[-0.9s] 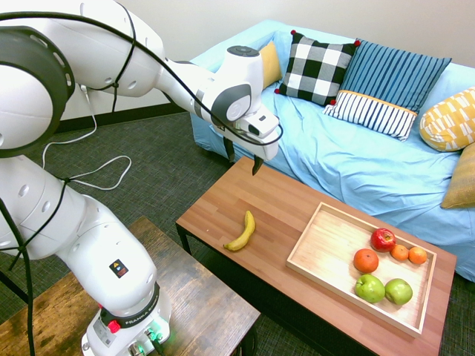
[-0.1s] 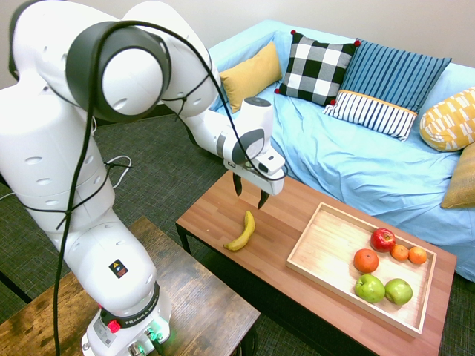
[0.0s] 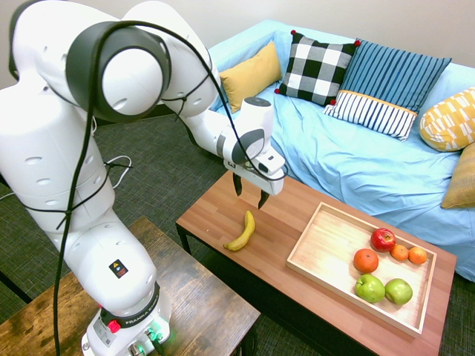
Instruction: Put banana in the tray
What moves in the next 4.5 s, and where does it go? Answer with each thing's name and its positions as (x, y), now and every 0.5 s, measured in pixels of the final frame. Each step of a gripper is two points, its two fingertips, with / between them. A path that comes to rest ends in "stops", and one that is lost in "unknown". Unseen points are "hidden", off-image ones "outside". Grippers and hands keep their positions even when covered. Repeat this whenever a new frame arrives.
yellow banana: (244, 233) (244, 233) (244, 233) (244, 233) (243, 233) (257, 218) (296, 213) (328, 229) (334, 242) (332, 249)
robot gripper: (239, 196)/(259, 209) (235, 217)/(254, 231) (237, 231)/(255, 244) (239, 232)/(253, 243) (243, 233)/(250, 239) (258, 218)/(265, 224) (298, 211)/(305, 218) (329, 229)/(336, 235) (334, 242)/(341, 249) (330, 249)/(338, 257)

